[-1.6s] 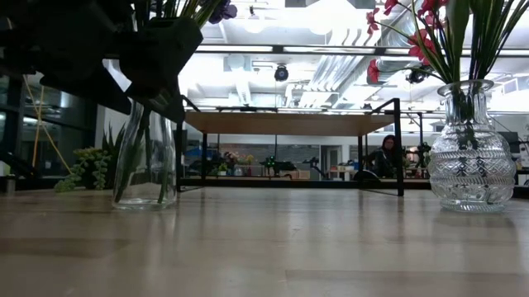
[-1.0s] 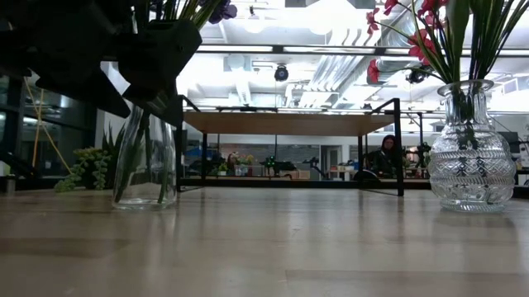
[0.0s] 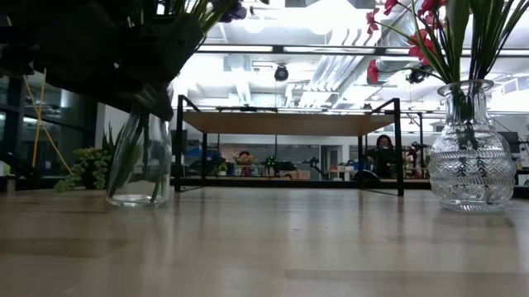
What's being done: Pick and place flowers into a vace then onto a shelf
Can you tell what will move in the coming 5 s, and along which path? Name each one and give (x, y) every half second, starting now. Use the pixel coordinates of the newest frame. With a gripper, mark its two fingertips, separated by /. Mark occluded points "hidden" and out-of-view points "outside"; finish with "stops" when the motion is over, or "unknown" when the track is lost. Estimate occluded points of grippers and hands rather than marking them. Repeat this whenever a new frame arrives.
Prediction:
smooth glass vase with purple flowers: (143, 144) (155, 118) (166, 93) (193, 26) (231, 2) (240, 2) (238, 15) (235, 32) (233, 58) (229, 79) (226, 85)
robot's left gripper: (139, 113)/(168, 117) (143, 112)/(173, 113) (155, 90)/(184, 86) (180, 10)/outside outside outside (231, 3)/(250, 3) (226, 21)/(244, 22) (226, 48)/(244, 50) (223, 68)/(241, 70) (218, 76)/(237, 79)

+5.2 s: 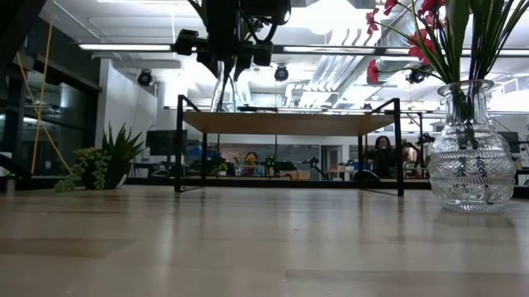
robot's left gripper: (218, 77)/(237, 79) (216, 80)/(239, 83) (216, 79)/(239, 82) (216, 78)/(239, 81) (216, 77)/(239, 79) (216, 75)/(239, 78) (216, 74)/(240, 77) (213, 69)/(247, 73) (221, 57)/(254, 60) (224, 21)/(261, 22) outside

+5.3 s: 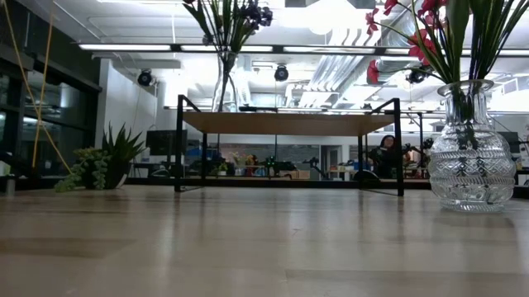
robot's right gripper: outside outside outside outside outside outside/(518, 95) (522, 110)/(506, 126) (527, 103)/(500, 126) (516, 90)/(482, 123) (510, 80)/(474, 114) (503, 100)/(466, 127)

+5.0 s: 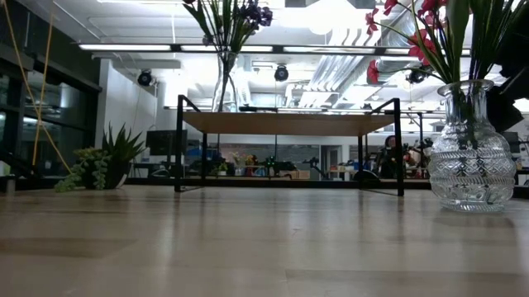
textured glass vase with red flowers: (469, 148) (469, 148) (459, 149) (454, 149) (453, 149) (451, 149) (449, 149) (446, 149) (443, 149) (429, 112) (412, 53)
robot's right gripper: (503, 100)/(466, 127) (482, 115)/(451, 136) (460, 120)/(437, 137) (452, 117)/(433, 133) (448, 113)/(430, 130) (444, 120)/(428, 135) (435, 132)/(421, 143) (425, 124)/(415, 135) (419, 124)/(413, 131) (406, 85)/(400, 94) (395, 17)/(390, 25)

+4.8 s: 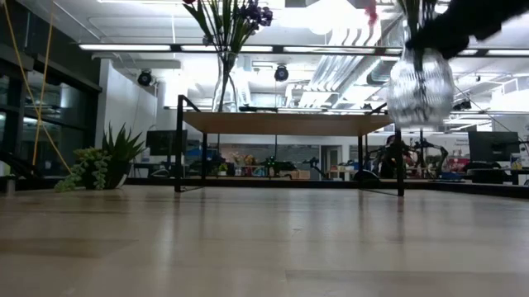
textured glass vase with red flowers: (420, 74) (400, 21) (381, 20) (362, 18) (342, 31) (337, 45) (340, 59) (340, 63) (341, 67) (342, 73) (341, 86)
robot's right gripper: (401, 48)/(395, 57) outside/(386, 2) outside outside (332, 10)/(336, 15) (326, 30)/(329, 35) (328, 41)/(331, 46) (330, 44)/(332, 50) (329, 49)/(331, 55) (330, 52)/(332, 58) (325, 68)/(328, 73)

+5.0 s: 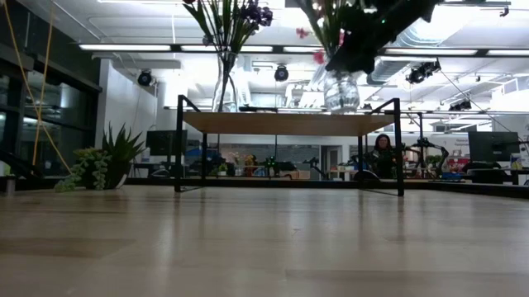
robot's right gripper: (325, 68)/(328, 73) (321, 76)/(324, 81) (327, 79)/(329, 85) (329, 82)/(331, 88) (330, 85)/(334, 90) (331, 86)/(335, 91) (330, 85)/(334, 91) (330, 84)/(334, 91) (332, 73)/(336, 80) (347, 76)/(350, 81) (364, 55)/(368, 61)

